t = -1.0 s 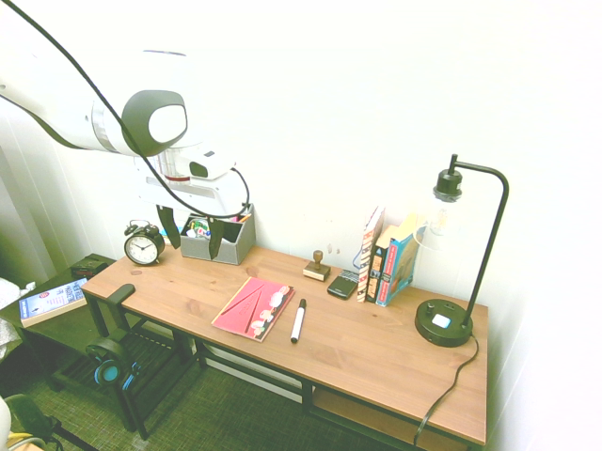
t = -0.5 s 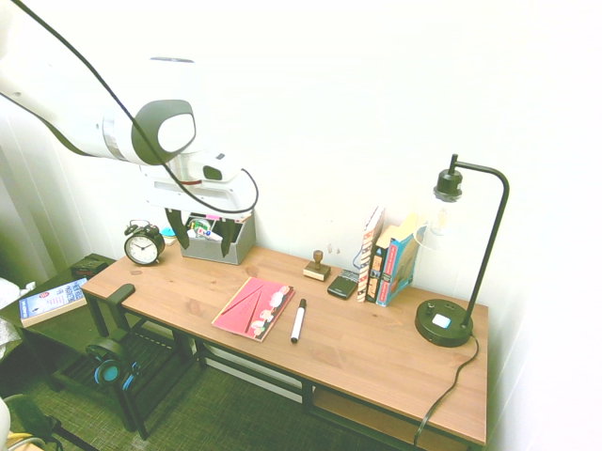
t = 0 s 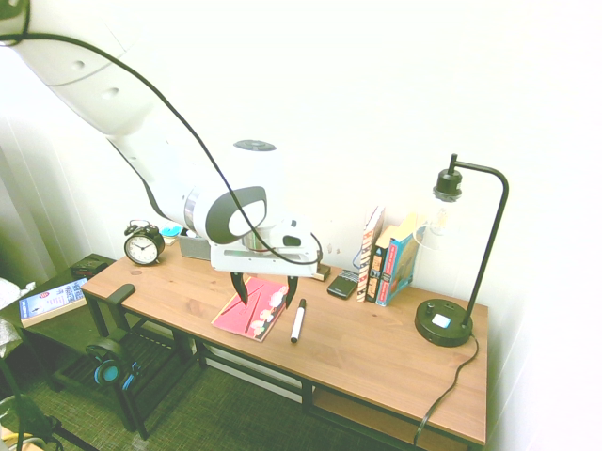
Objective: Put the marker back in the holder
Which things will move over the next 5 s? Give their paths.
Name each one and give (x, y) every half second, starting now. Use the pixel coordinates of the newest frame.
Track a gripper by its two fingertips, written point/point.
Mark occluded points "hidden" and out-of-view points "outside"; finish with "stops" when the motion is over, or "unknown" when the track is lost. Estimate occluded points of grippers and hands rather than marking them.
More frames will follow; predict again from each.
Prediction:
white marker with black cap: (298, 320) (298, 320) (298, 320) (296, 315) (288, 300) (281, 284) (257, 266) (232, 248) (211, 235) stops
gripper: (284, 301)/(246, 297) (311, 325)/(275, 322) (320, 328)/(285, 326) (315, 329)/(288, 327) (314, 329)/(288, 327) (276, 289)/(273, 288) (204, 218)/(202, 217) (200, 210)/(200, 208) (207, 225)/(207, 223) (207, 229)/(207, 228) (201, 210)/(198, 198)

